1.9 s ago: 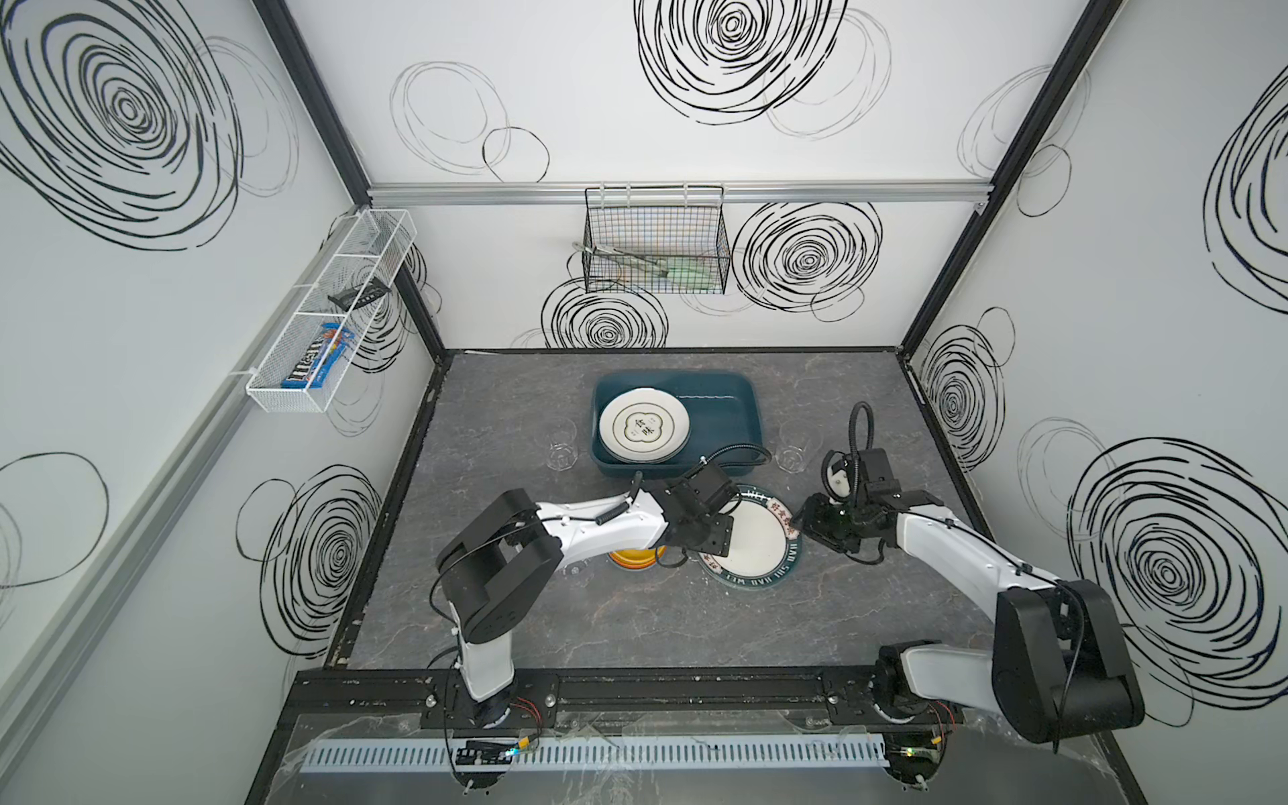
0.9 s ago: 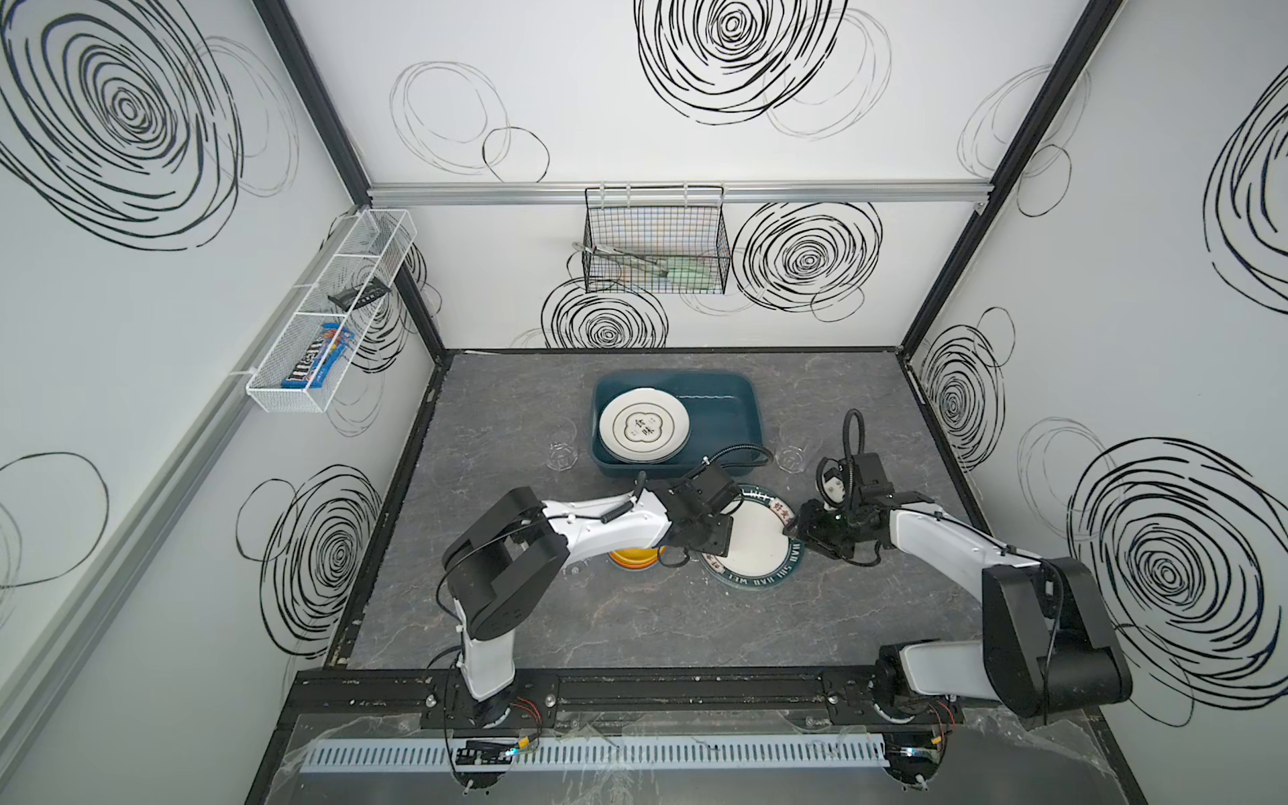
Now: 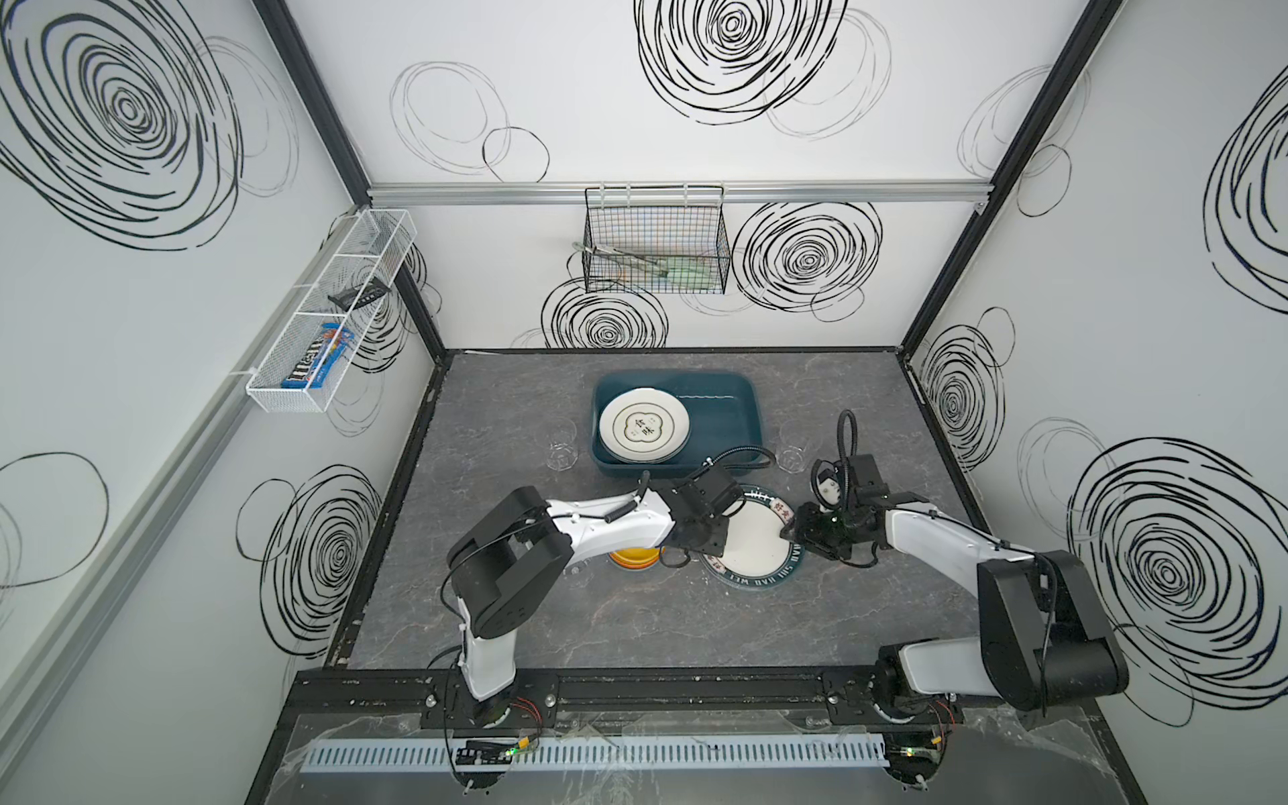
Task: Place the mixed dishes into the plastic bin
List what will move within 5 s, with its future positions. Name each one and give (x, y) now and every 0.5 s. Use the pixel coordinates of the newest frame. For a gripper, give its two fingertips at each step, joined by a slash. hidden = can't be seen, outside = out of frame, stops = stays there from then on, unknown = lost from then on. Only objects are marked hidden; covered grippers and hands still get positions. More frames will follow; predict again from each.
white plate with green rim: (753, 537) (753, 537) (755, 537) (756, 537) (759, 537) (763, 536) (767, 535) (765, 532) (765, 528) (766, 517) (757, 497)
robot's left gripper: (696, 536)/(722, 542) (696, 536)/(716, 541) (698, 539)/(722, 545) (702, 537)/(721, 542) (703, 537)/(722, 542) (708, 539)/(727, 543) (711, 540)/(730, 545) (712, 540)/(731, 545) (716, 534)/(737, 539) (709, 516)/(734, 520) (669, 490)/(700, 490)
robot's right gripper: (776, 535)/(793, 543) (773, 538)/(791, 546) (776, 534)/(794, 542) (775, 537)/(793, 545) (775, 537)/(794, 545) (782, 529)/(801, 537) (789, 530)/(804, 538) (796, 529)/(805, 533) (797, 522)/(801, 524) (803, 516)/(805, 517) (802, 487)/(804, 487)

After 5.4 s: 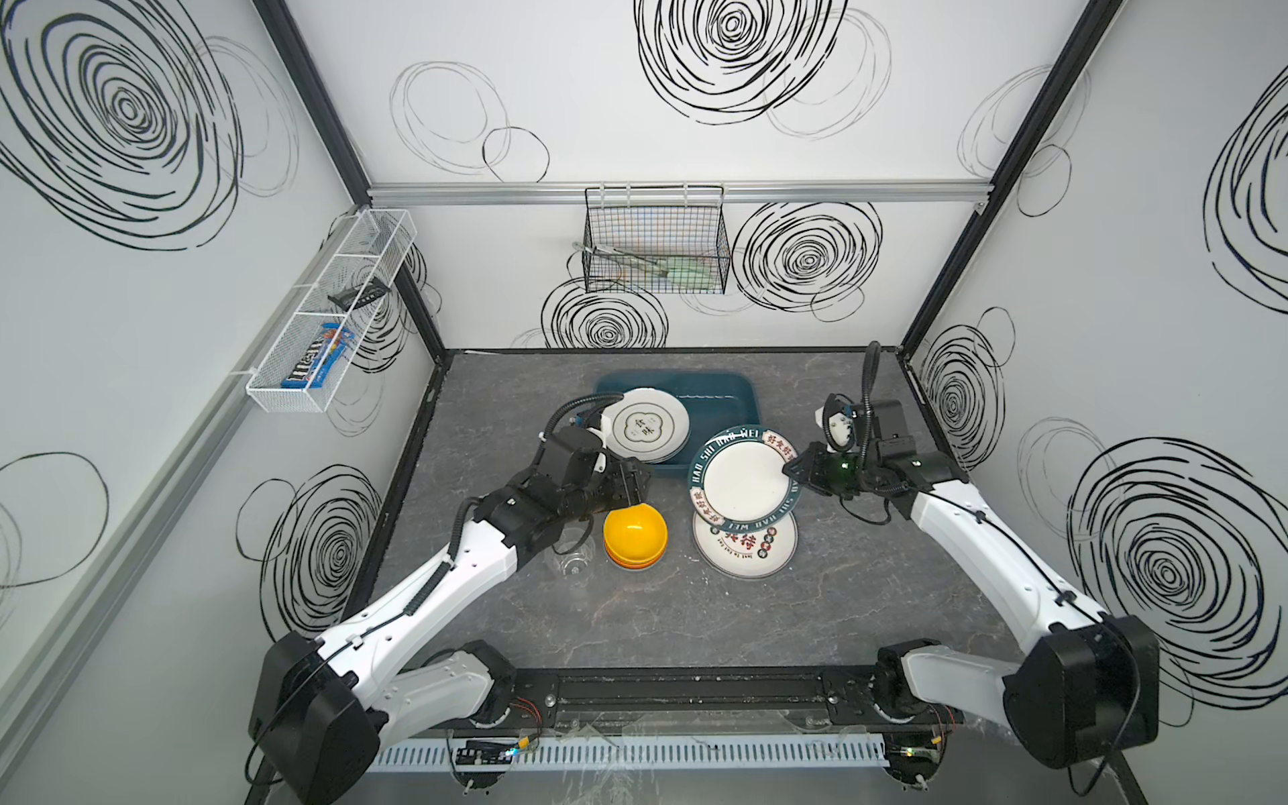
white plate with green rim: (745, 479) (718, 448) (694, 426) (673, 417) (661, 417) (654, 420) stops
robot's left gripper: (623, 480)/(654, 474) (600, 480)/(630, 469) (593, 482)/(623, 469) (592, 487)/(620, 473) (592, 489)/(621, 476) (592, 491)/(621, 478) (592, 495)/(620, 481) (594, 496)/(624, 483) (619, 510)/(650, 504) (649, 526)/(683, 528) (678, 535)/(714, 543)
robot's right gripper: (782, 469)/(784, 470) (750, 433)/(752, 434) (722, 413)/(724, 414) (702, 405)/(704, 405) (692, 403)/(693, 404) (693, 411)/(700, 414) (682, 415)/(692, 419) (692, 413)/(706, 418) (711, 435)/(727, 439) (758, 475)/(774, 481) (793, 504)/(809, 514)

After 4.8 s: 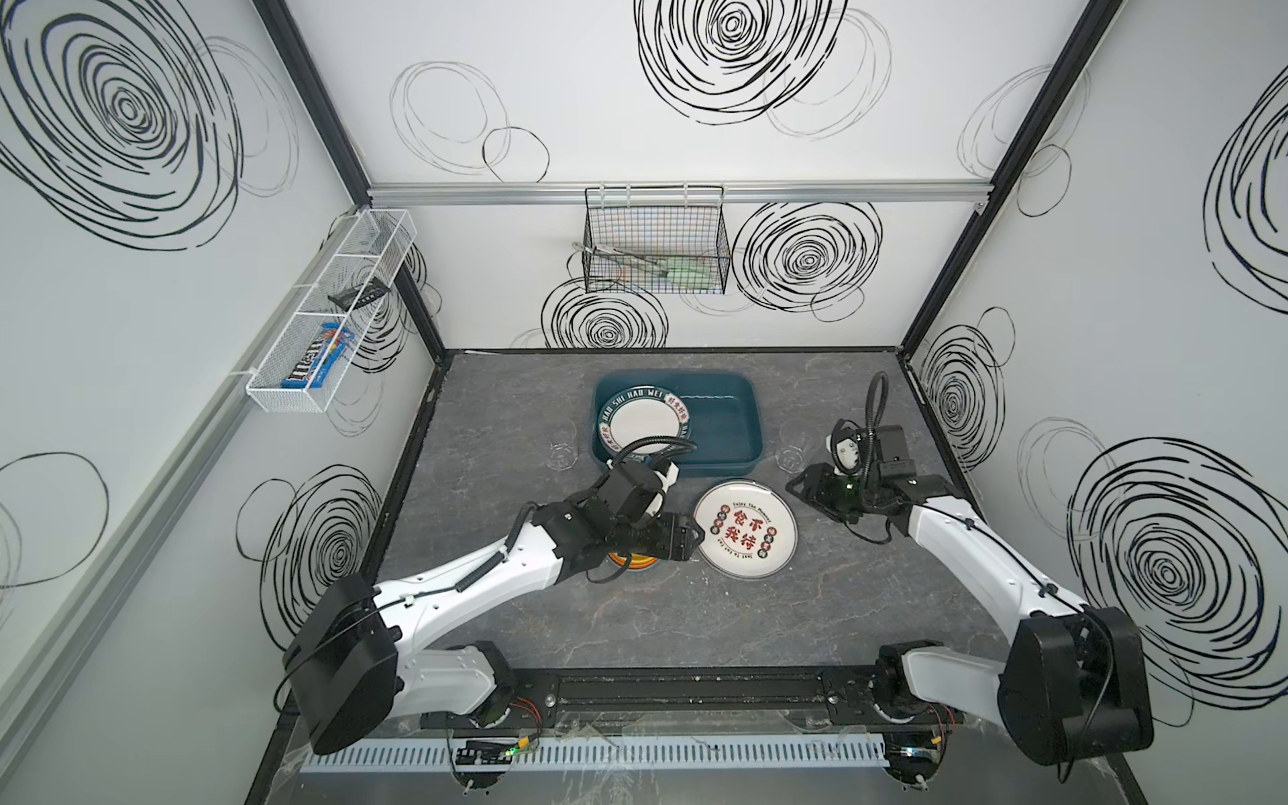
white plate with red characters: (745, 529) (745, 529) (745, 529) (745, 529) (745, 529) (744, 526) (748, 522) (754, 517) (745, 492) (725, 464) (708, 435)
robot's left gripper: (669, 531)/(704, 537) (685, 543)/(722, 553) (689, 541)/(725, 552) (690, 540)/(726, 551) (689, 540)/(725, 551) (687, 539)/(724, 550) (682, 532)/(719, 542) (673, 522)/(709, 529) (655, 503)/(693, 506) (623, 485)/(659, 480) (606, 482)/(643, 473)
robot's right gripper: (785, 487)/(801, 496) (794, 515)/(808, 525) (790, 531)/(802, 541) (783, 532)/(794, 540) (779, 535)/(788, 542) (781, 536)/(783, 538) (787, 530)/(789, 530) (796, 520)/(798, 521) (795, 498)/(796, 499) (770, 465)/(772, 466) (747, 435)/(749, 436)

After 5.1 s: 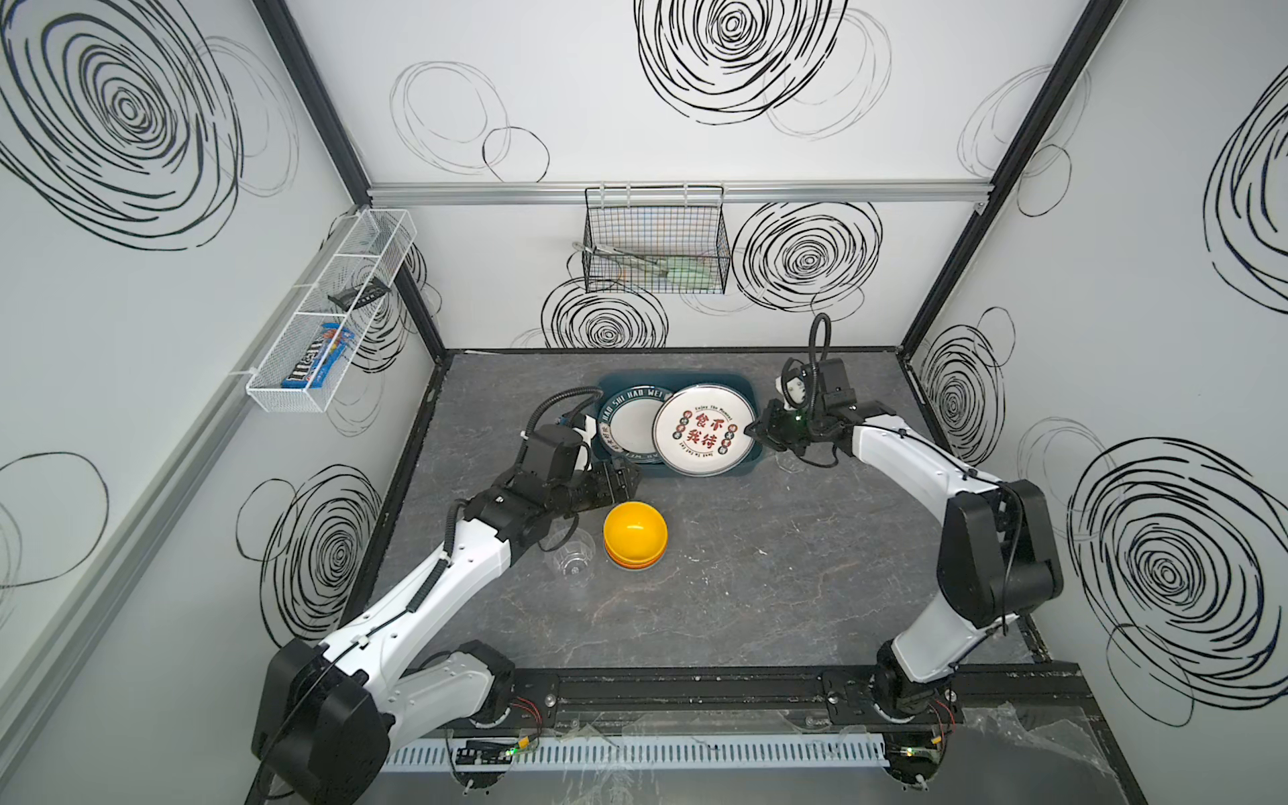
white plate with red characters: (704, 429) (688, 417) (670, 411) (661, 413) (656, 417) (653, 419) stops
robot's left gripper: (605, 481)/(641, 472) (601, 479)/(637, 468) (599, 478)/(635, 466) (596, 480)/(630, 468) (594, 484)/(629, 472) (594, 488)/(629, 475) (594, 488)/(629, 475) (594, 489)/(628, 476) (590, 491)/(624, 479) (581, 505)/(614, 498) (595, 506)/(624, 505)
robot's right gripper: (744, 429)/(745, 430) (726, 416)/(727, 417) (706, 406)/(707, 407) (698, 410)/(699, 411) (690, 413)/(693, 415) (685, 419)/(693, 424) (677, 410)/(688, 415) (679, 414)/(691, 418) (690, 420)/(703, 423) (696, 472)/(710, 472) (693, 517)/(708, 511)

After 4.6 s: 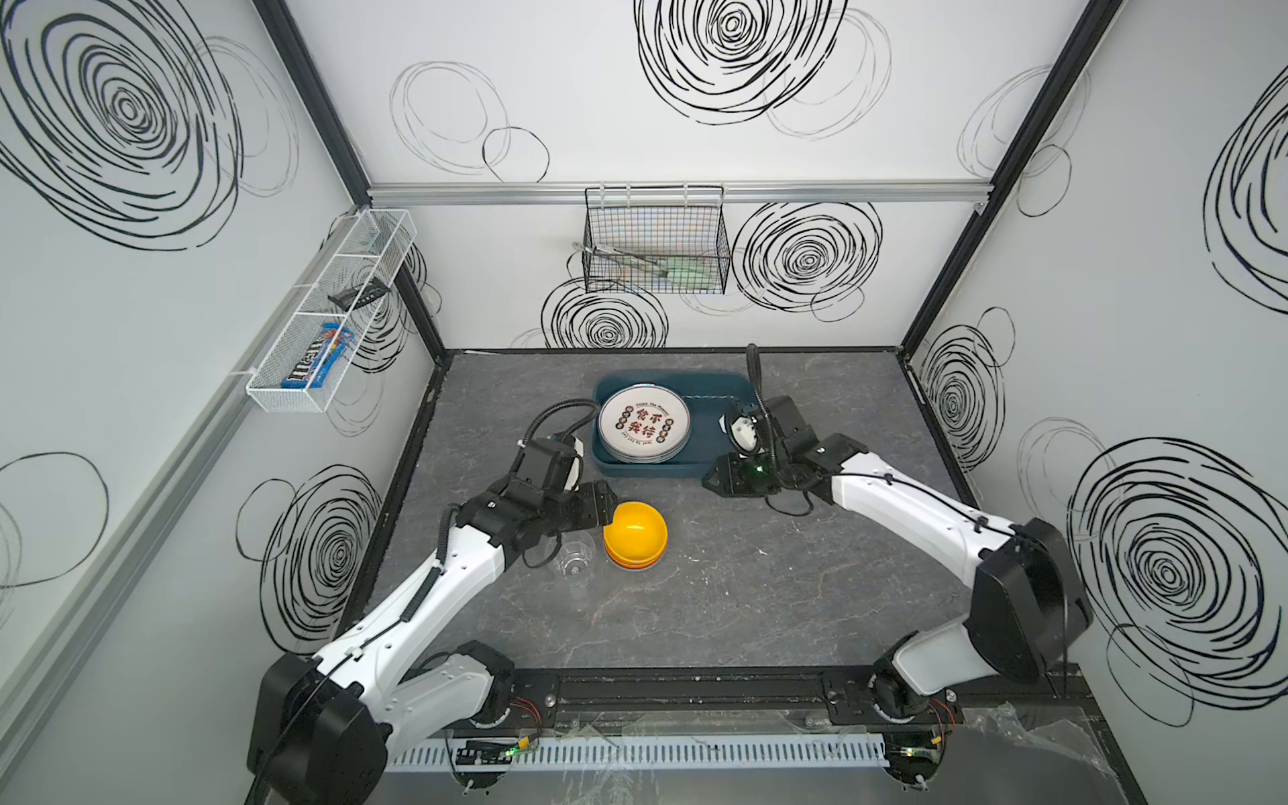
yellow bowl: (636, 533) (636, 533) (636, 533) (637, 532) (641, 522) (647, 511) (653, 509) (657, 507) (668, 483) (693, 447) (714, 413)
robot's left gripper: (584, 507)/(617, 501) (597, 508)/(626, 508) (602, 517)/(620, 519) (607, 521)/(612, 522) (608, 514)/(612, 515) (615, 504)/(618, 504) (621, 504)/(625, 504) (621, 497)/(631, 498) (602, 481)/(633, 479) (584, 490)/(617, 482) (600, 497)/(630, 487)
robot's right gripper: (697, 482)/(712, 481) (693, 520)/(707, 513) (694, 526)/(707, 519) (693, 525)/(706, 517) (696, 520)/(710, 513) (688, 491)/(704, 489) (665, 501)/(679, 501) (664, 505)/(669, 505) (677, 480)/(680, 480) (710, 439)/(713, 439) (733, 413)/(735, 413)

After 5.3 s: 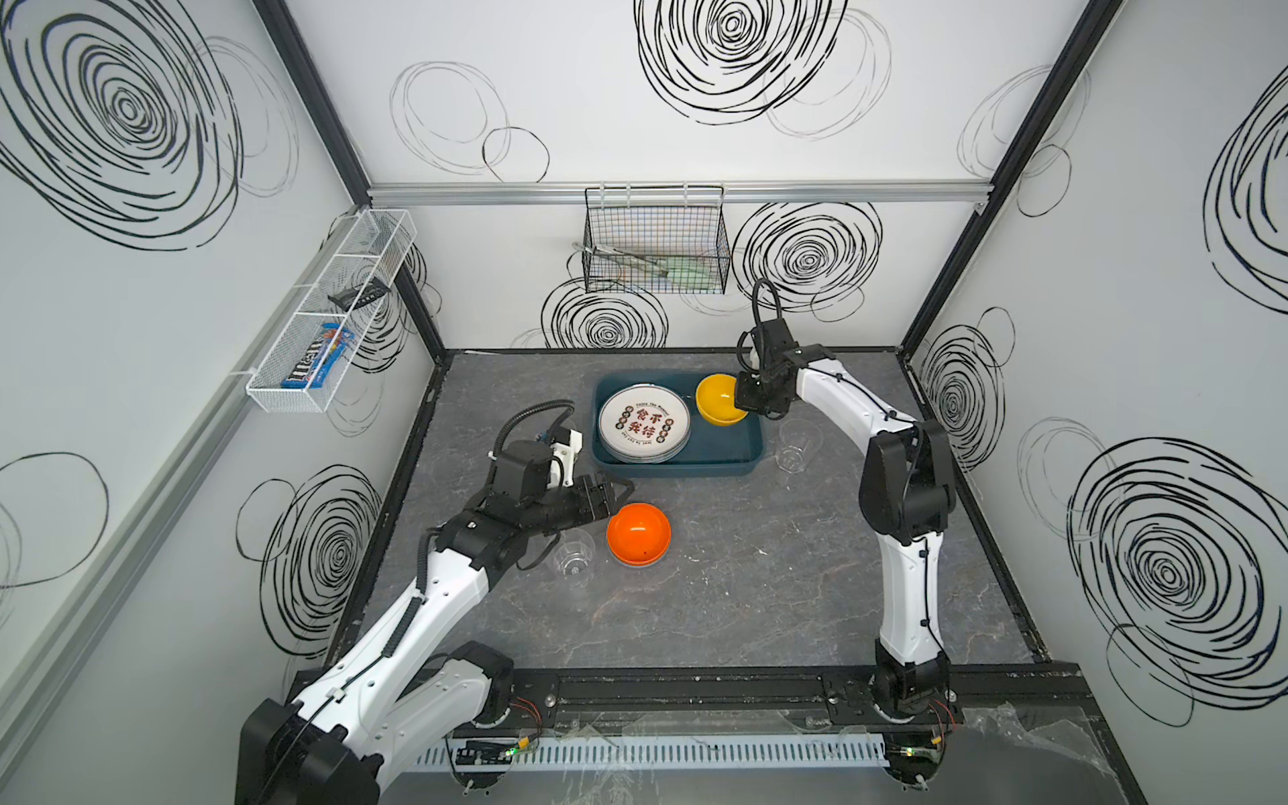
robot's left gripper: (602, 497)/(633, 487) (602, 498)/(633, 487) (601, 502)/(632, 491) (601, 505)/(632, 493) (601, 507)/(631, 495) (599, 507)/(630, 495) (594, 507)/(626, 496) (587, 507)/(618, 499) (587, 501)/(620, 497) (597, 511)/(627, 512) (603, 519)/(622, 521)
robot's right gripper: (740, 402)/(743, 402) (740, 397)/(742, 398) (738, 394)/(741, 395) (737, 394)/(740, 395) (734, 396)/(740, 397) (729, 395)/(741, 398) (738, 380)/(755, 383) (732, 407)/(749, 411) (696, 491)/(711, 489) (682, 525)/(695, 520) (685, 529)/(699, 524)

